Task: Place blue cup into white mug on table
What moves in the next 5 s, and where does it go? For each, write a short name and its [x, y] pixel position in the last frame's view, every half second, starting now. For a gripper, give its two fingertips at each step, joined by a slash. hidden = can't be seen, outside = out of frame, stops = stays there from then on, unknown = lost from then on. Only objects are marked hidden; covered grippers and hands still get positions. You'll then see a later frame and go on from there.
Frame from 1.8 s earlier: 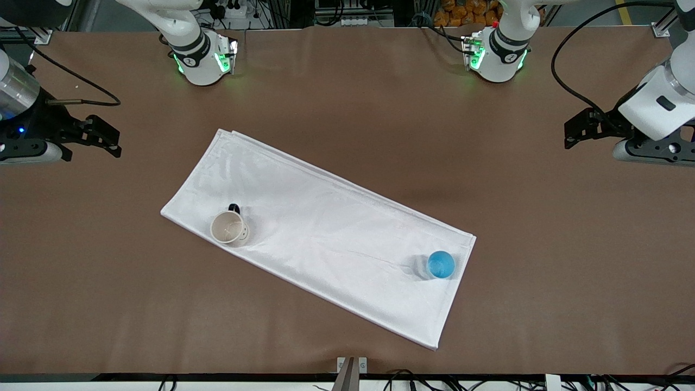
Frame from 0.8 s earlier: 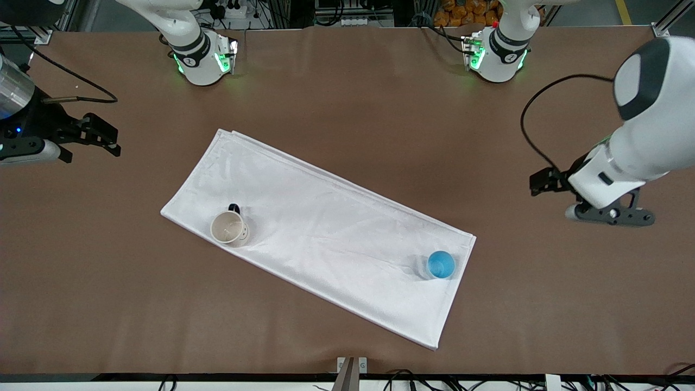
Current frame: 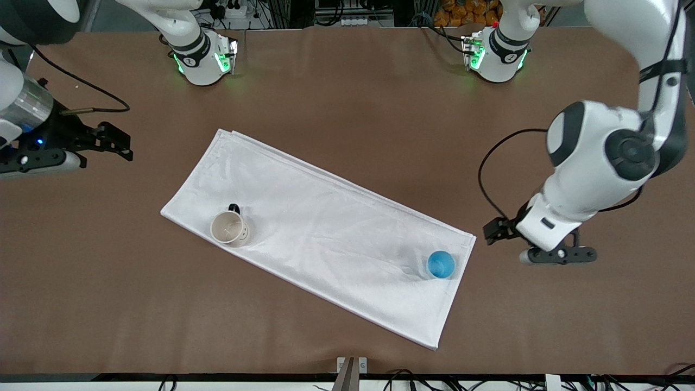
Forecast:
white mug with black handle: [229, 227] [229, 227] [229, 227] [229, 227] [229, 227] [228, 230] [228, 234] [250, 224] [318, 191] [376, 164] [400, 156]
blue cup: [439, 265] [439, 265] [439, 265] [439, 265] [441, 264] [454, 262] [475, 256] [494, 244] [496, 238] [497, 232] [496, 230]
robot's left gripper: [489, 242]/[526, 242] [448, 269]/[479, 264] [442, 270]/[471, 265] [439, 264]/[456, 261] [444, 263]/[446, 263] [458, 270]/[459, 270] [486, 258]/[488, 258] [501, 246]/[503, 246] [503, 239]/[505, 239] stops
robot's right gripper: [88, 164]/[130, 157] [141, 190]/[176, 185] [195, 202]/[226, 202] [210, 206]/[240, 206] [219, 209]/[244, 209] [221, 214]/[237, 214] [225, 215]/[231, 215] [242, 206]/[249, 206] [312, 174]/[319, 173] [371, 142]/[377, 140] [389, 141]/[394, 139]

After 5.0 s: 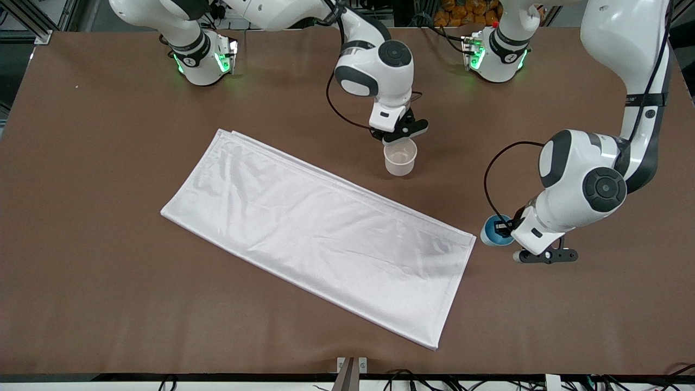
white mug with black handle: [400, 156] [399, 163] [397, 171] stops
blue cup: [496, 230] [475, 218] [453, 206] [447, 189] [420, 164] [406, 156] [402, 164] stops
robot's left gripper: [504, 235]/[505, 235] [492, 228]/[493, 227] [462, 209]/[463, 209] [458, 191]/[460, 191] [433, 166]/[434, 165] [419, 156]/[421, 156] [408, 160]/[410, 160] [407, 174]/[425, 172] [483, 199]/[517, 201] [501, 174]/[536, 174] [523, 158]/[560, 159]
robot's right gripper: [389, 141]/[394, 139] [384, 156]/[391, 153] [380, 152]/[407, 143] [344, 133]/[379, 126] [285, 140]/[324, 133] [202, 145]/[248, 138] [138, 142]/[187, 134] [66, 141]/[117, 136] [70, 153]/[117, 150] [68, 154]/[115, 151] [74, 156]/[119, 153]

